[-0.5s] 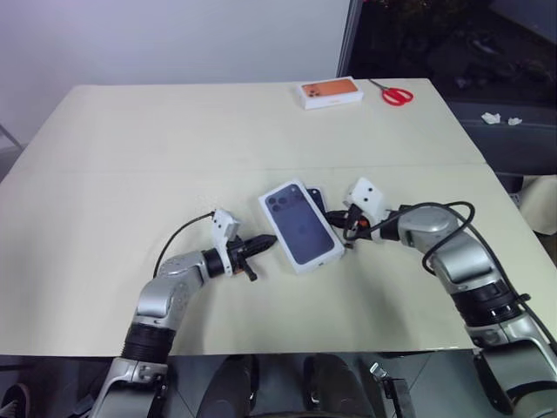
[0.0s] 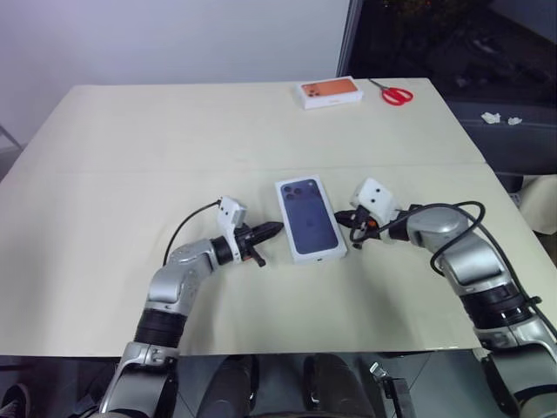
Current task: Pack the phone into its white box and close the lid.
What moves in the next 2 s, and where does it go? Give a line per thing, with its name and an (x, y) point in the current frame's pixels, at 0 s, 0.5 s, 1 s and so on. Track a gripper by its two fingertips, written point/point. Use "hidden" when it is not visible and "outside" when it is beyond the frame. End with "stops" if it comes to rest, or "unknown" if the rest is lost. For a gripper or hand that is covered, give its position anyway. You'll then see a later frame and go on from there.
left gripper: (283, 224)/(284, 226) (285, 220)/(286, 222) (290, 181)/(291, 183) (294, 229)/(294, 232) (225, 202)/(244, 219)
right gripper: (334, 213)/(334, 215) (336, 214)/(336, 216) (332, 185)/(332, 186) (332, 235)/(332, 237) (339, 187)/(326, 217)

